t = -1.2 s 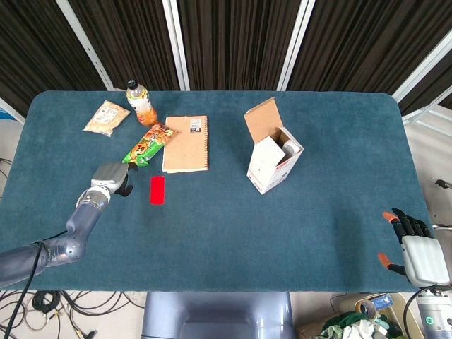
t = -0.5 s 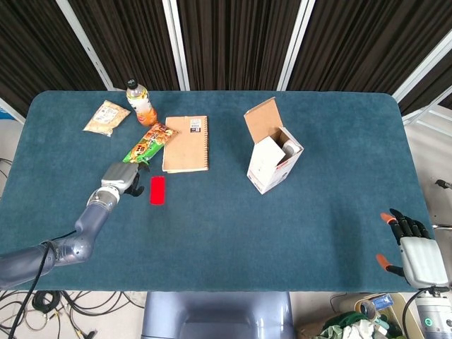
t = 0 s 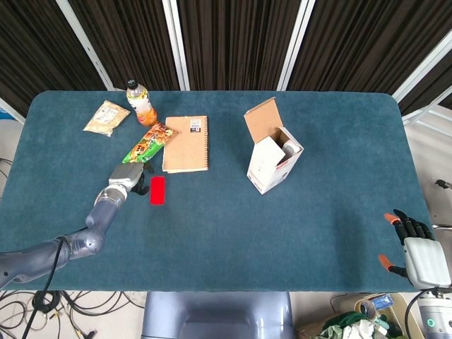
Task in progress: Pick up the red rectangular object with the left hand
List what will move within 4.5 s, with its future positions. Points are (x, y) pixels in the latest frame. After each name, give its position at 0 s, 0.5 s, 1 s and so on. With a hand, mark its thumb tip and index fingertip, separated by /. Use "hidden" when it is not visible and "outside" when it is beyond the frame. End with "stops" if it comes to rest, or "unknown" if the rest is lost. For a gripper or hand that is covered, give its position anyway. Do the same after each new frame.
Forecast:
red rectangular strip: (157, 190) (157, 190) (157, 190) (157, 191) (157, 191) (157, 191) (157, 193) (155, 194) (149, 196) (189, 193)
left robot hand: (148, 187)/(153, 172) (150, 187)/(154, 174) (152, 188)/(156, 176) (153, 190)/(157, 178) (153, 188)/(156, 179) (152, 185)/(154, 179) (152, 185)/(153, 182) (149, 189)/(151, 185) (137, 194)/(139, 190) (173, 186)/(175, 183)

